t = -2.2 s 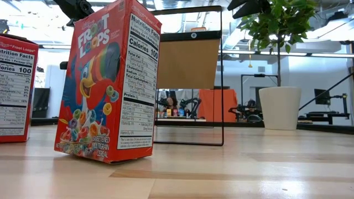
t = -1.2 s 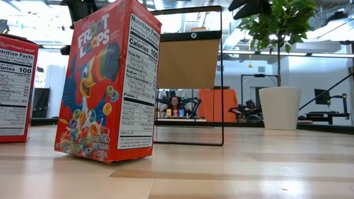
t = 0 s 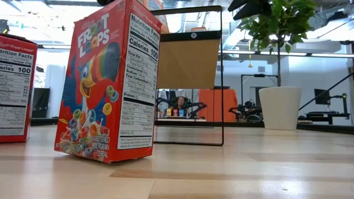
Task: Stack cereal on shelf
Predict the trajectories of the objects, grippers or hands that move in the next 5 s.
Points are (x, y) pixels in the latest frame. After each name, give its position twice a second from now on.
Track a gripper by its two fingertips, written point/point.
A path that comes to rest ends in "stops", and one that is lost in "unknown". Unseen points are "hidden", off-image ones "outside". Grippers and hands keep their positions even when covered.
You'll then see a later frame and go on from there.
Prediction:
orange cereal box: (153, 15) (159, 22) (166, 29) (168, 33) (168, 35) (168, 35) (169, 35) (174, 35) (177, 36) stops
robot's left gripper: outside (155, 19)/(163, 10) (165, 14)/(173, 5) (169, 20)/(177, 13) (166, 9)/(173, 1) (135, 16)/(135, 16) (151, 29)/(151, 29) (167, 38)/(167, 38) (172, 37)/(172, 37) (179, 27)/(179, 27) (164, 36)/(164, 36)

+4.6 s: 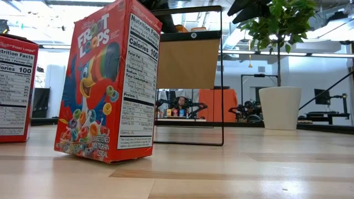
orange cereal box: (179, 36) (179, 36) (183, 36) stops
robot's left gripper: (177, 28)/(177, 28) (165, 36)/(165, 36) (171, 33)/(171, 33) (169, 37)/(169, 37) (184, 37)/(184, 37) (182, 39)/(182, 39) (182, 40)/(182, 40) (178, 42)/(178, 42) (179, 41)/(179, 41) outside (99, 30)/(90, 25)
robot's right gripper: (227, 16)/(233, 23) (227, 16)/(233, 24) (227, 16)/(233, 24) (228, 17)/(233, 24) (228, 17)/(234, 25) (229, 18)/(234, 25) (227, 20)/(232, 28) (218, 37)/(223, 42) (218, 35)/(224, 41) (220, 32)/(226, 38) (220, 32)/(225, 38)

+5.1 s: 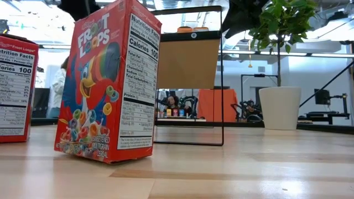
blue cereal box: hidden hidden hidden hidden hidden hidden hidden (155, 24) (159, 31) (161, 34) (161, 34)
robot's left gripper: (103, 35)/(94, 31) (113, 57)/(100, 55) (114, 75)/(100, 72) (110, 80)/(98, 79) (107, 80)/(100, 79) (115, 48)/(112, 46) (131, 11)/(128, 5) outside (155, 13)/(143, 16) (162, 11)/(148, 17) (133, 10)/(132, 10)

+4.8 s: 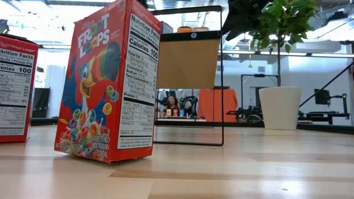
robot's left gripper: (149, 3)/(140, 6) (139, 31)/(139, 31) (151, 40)/(151, 40) (157, 39)/(157, 39) (144, 23)/(144, 23) (160, 34)/(160, 34) (162, 37)/(162, 37) (163, 37)/(163, 37) (164, 38)/(164, 38) outside (64, 2)/outside

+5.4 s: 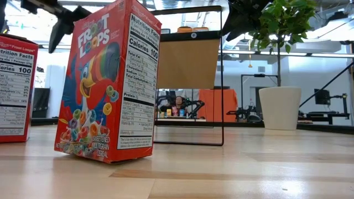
red Froot Loops box: (11, 88) (11, 89) (17, 89) (15, 88) (15, 88) (26, 66) (42, 10) (146, 0) (168, 10) (178, 23) (180, 25)
robot's left gripper: (57, 44)/(8, 26) (55, 51)/outside (64, 31)/(8, 10) (56, 50)/outside (50, 70)/(1, 61) (41, 64)/(10, 55) (50, 2)/outside outside (162, 12)/(164, 5) (177, 23)/(181, 12) outside

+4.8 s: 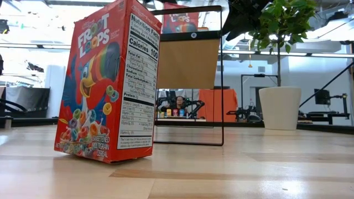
red Froot Loops box: (180, 25) (180, 25) (182, 26) (191, 28) (199, 30) (198, 26) (197, 24) (199, 27) (202, 27) stops
robot's left gripper: (178, 2)/outside (149, 12)/(149, 11) (165, 33)/(165, 33) (172, 31)/(172, 31) (177, 27)/(177, 27) (183, 29)/(183, 29) (182, 32)/(182, 32) (184, 34)/(184, 34) (189, 30)/(189, 30) (193, 26)/(193, 26) (147, 11)/(147, 9)
robot's right gripper: (221, 35)/(226, 41) (221, 35)/(226, 41) (221, 35)/(227, 41) (222, 30)/(228, 37) (221, 24)/(221, 26) (212, 35)/(212, 36) (212, 37)/(213, 38) (217, 28)/(218, 28) (217, 26)/(218, 27) (218, 27)/(218, 27) (222, 29)/(222, 31)

